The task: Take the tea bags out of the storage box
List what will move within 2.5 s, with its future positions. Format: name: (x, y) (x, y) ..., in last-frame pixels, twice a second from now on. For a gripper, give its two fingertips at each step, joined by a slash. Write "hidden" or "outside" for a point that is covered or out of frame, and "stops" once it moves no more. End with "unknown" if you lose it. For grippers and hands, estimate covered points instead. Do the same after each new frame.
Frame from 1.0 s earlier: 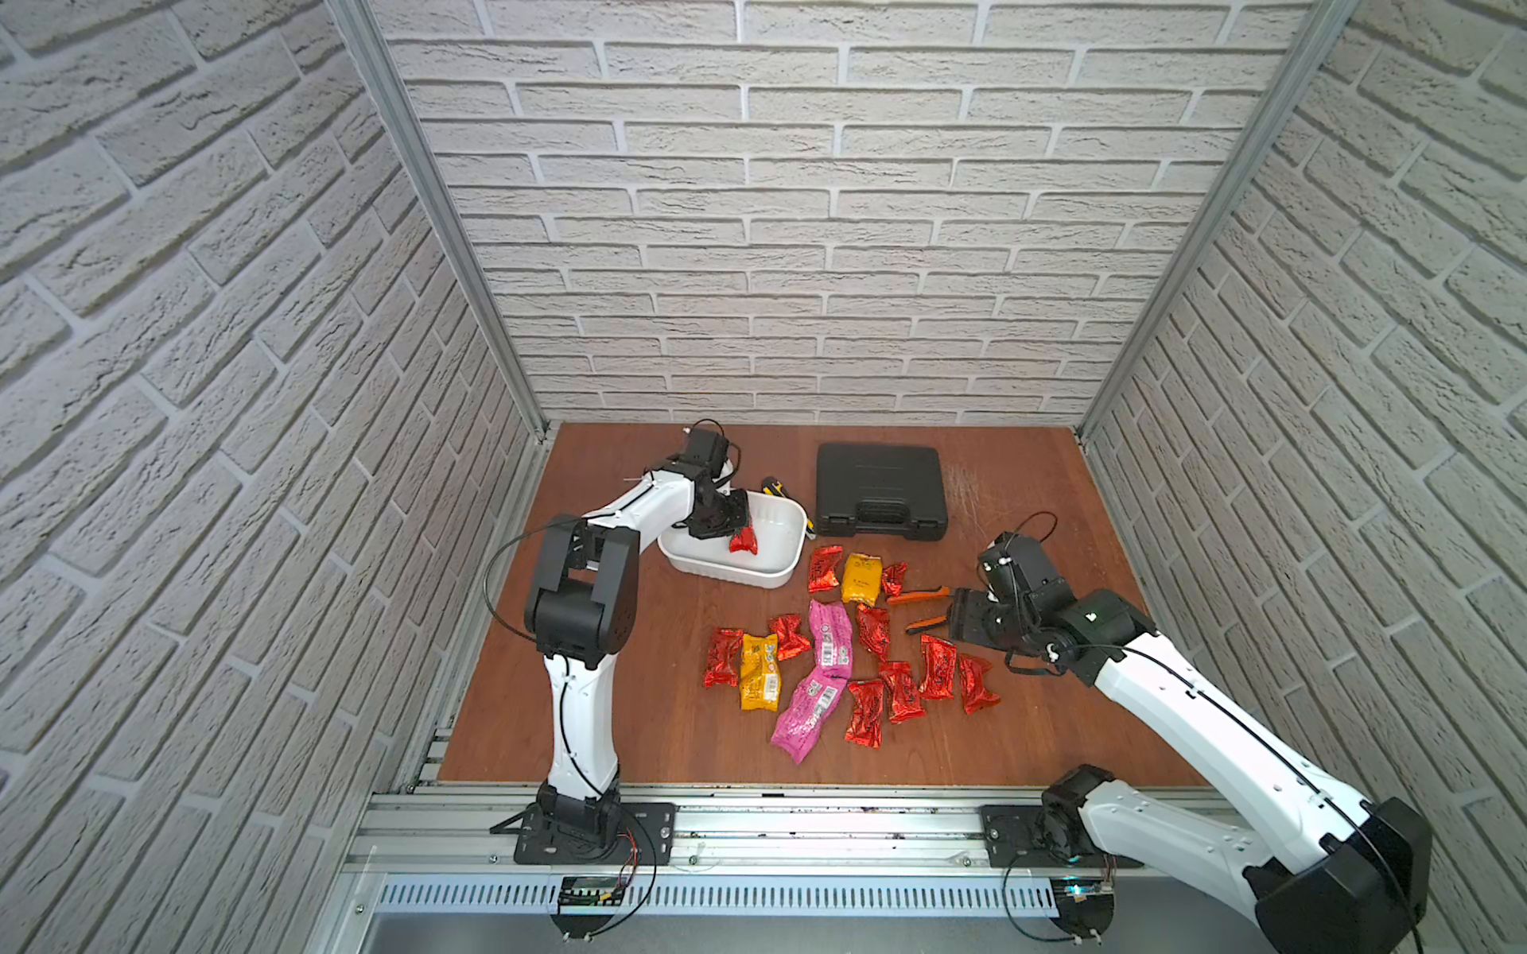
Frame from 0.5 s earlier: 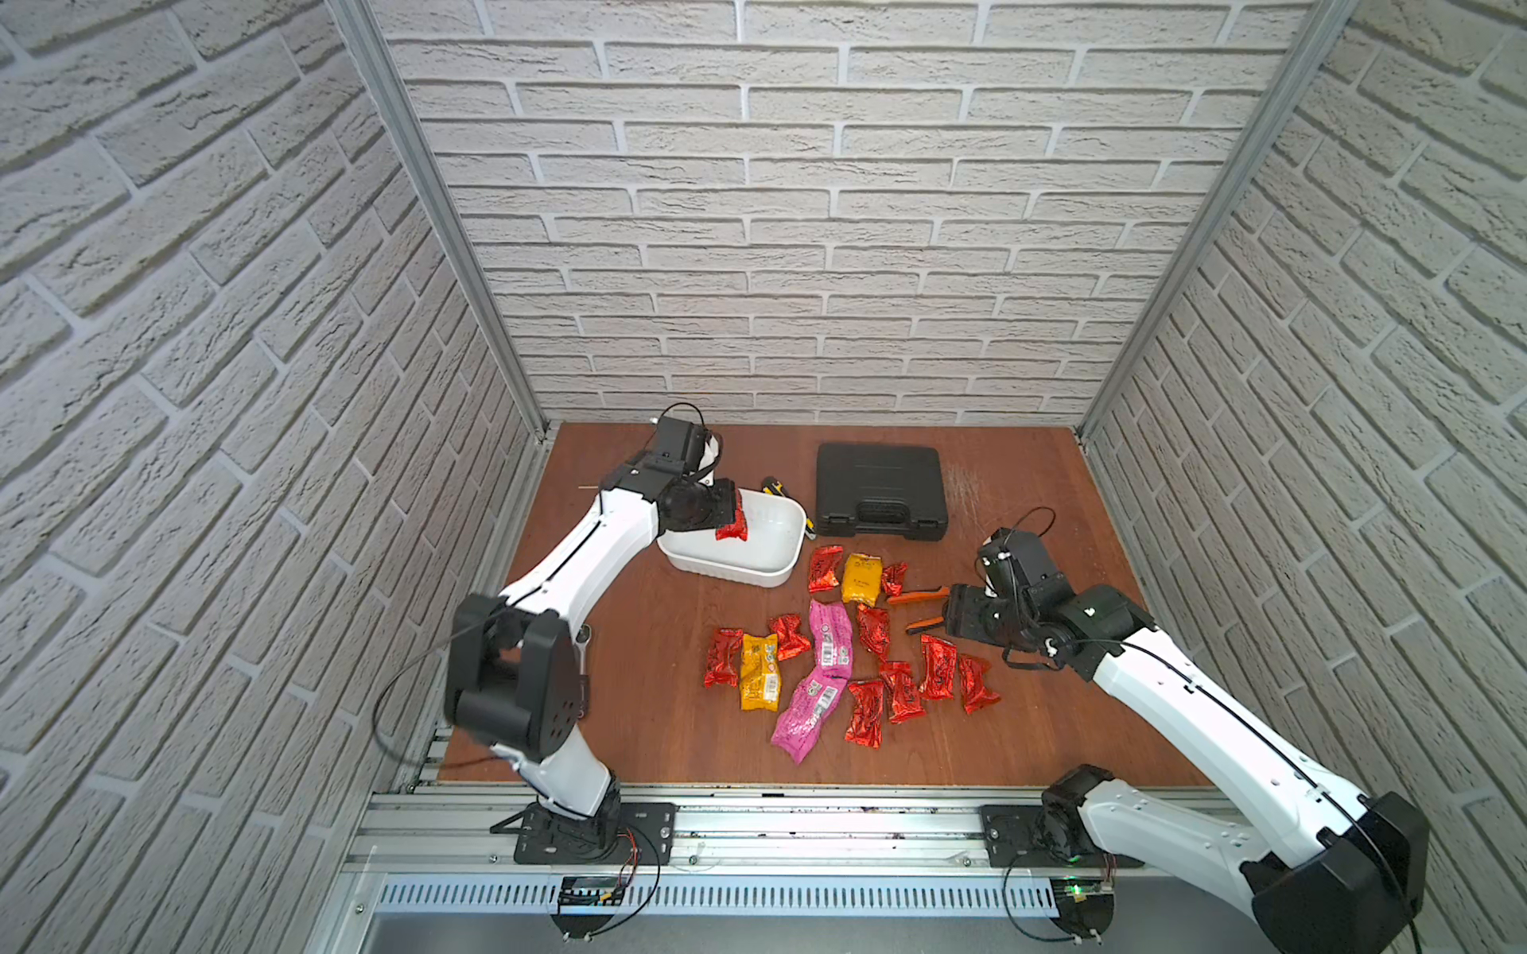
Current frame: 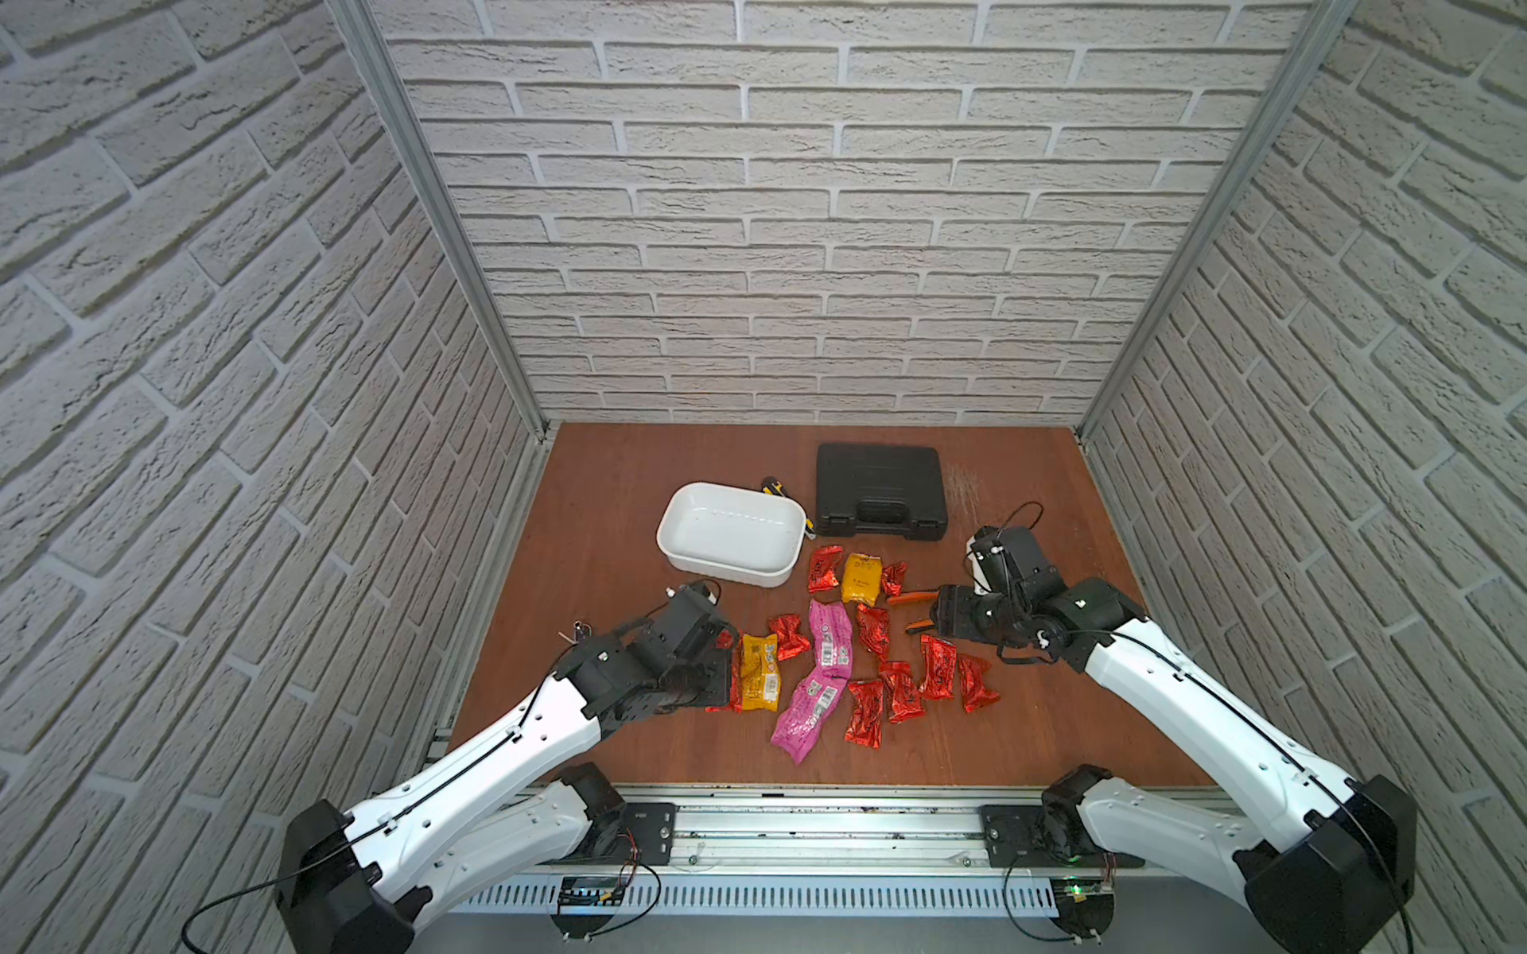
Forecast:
red foil tea bag: (728, 680) (725, 713) stops
robot's left gripper: (720, 676)/(722, 676) (717, 709)/(733, 707) (650, 651)/(707, 645) (555, 584)/(618, 564) (547, 580)/(608, 565) (575, 561)/(632, 558)
robot's right gripper: (933, 612)/(974, 619) (933, 613)/(974, 619) (958, 588)/(1003, 596) (986, 545)/(1048, 558) (982, 556)/(1039, 560) (973, 557)/(1028, 558)

